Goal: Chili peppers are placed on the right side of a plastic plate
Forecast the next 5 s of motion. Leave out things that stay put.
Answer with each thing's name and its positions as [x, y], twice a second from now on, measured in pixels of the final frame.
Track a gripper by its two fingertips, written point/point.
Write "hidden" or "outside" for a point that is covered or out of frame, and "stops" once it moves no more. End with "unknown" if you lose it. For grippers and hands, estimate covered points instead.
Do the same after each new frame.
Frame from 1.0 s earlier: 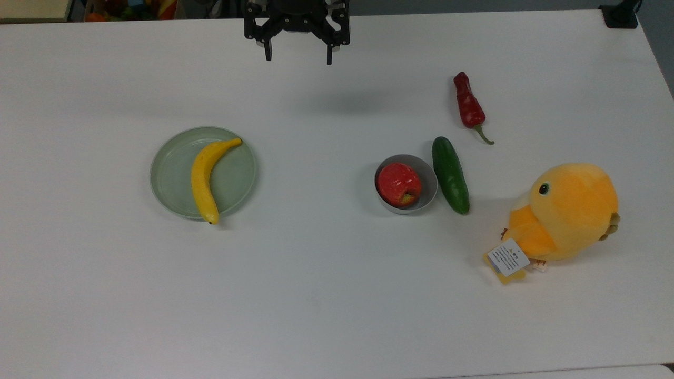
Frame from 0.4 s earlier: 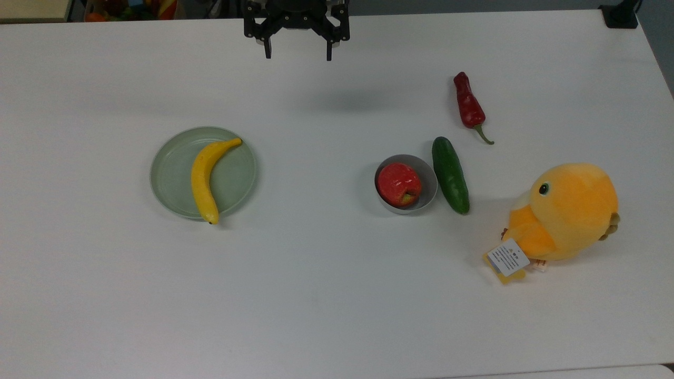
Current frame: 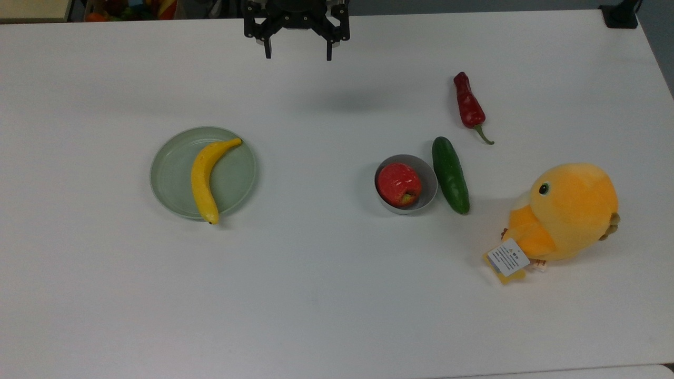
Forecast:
red chili pepper: [470, 106] [470, 106] [470, 106] [470, 106] [470, 106] [470, 106] [467, 109] [468, 112] [475, 107] [410, 116] [269, 122]
gripper: [271, 54]/[326, 56] [289, 56]/[343, 56] [342, 60]/[393, 53] [402, 72]/[448, 63] [432, 68]/[475, 57] [441, 90]/[481, 83] [453, 98]/[468, 96] [455, 101]/[469, 98] [465, 94]/[480, 91] [403, 106]/[421, 106] [260, 107]/[278, 108]

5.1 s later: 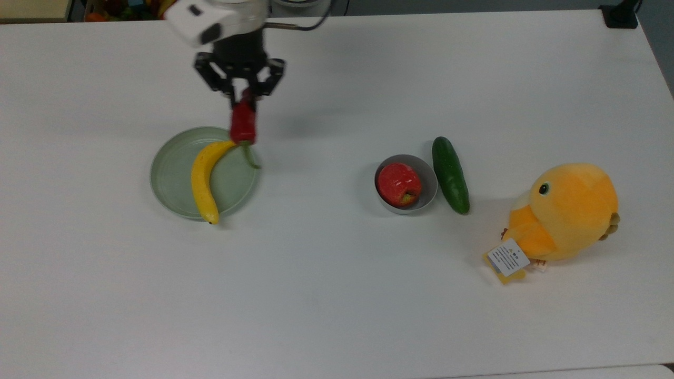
red chili pepper: [244, 123] [136, 125] [114, 162] [123, 178] [132, 182] stops
gripper: [235, 106]/[253, 107] [129, 108]/[146, 112] [112, 147]/[128, 150] [119, 159]/[134, 162] [121, 162]/[148, 167] [102, 156]/[150, 166] [119, 108]/[172, 116] [207, 82]/[260, 91] [261, 82]/[315, 86] [274, 79]/[328, 83] [273, 69]/[326, 73]

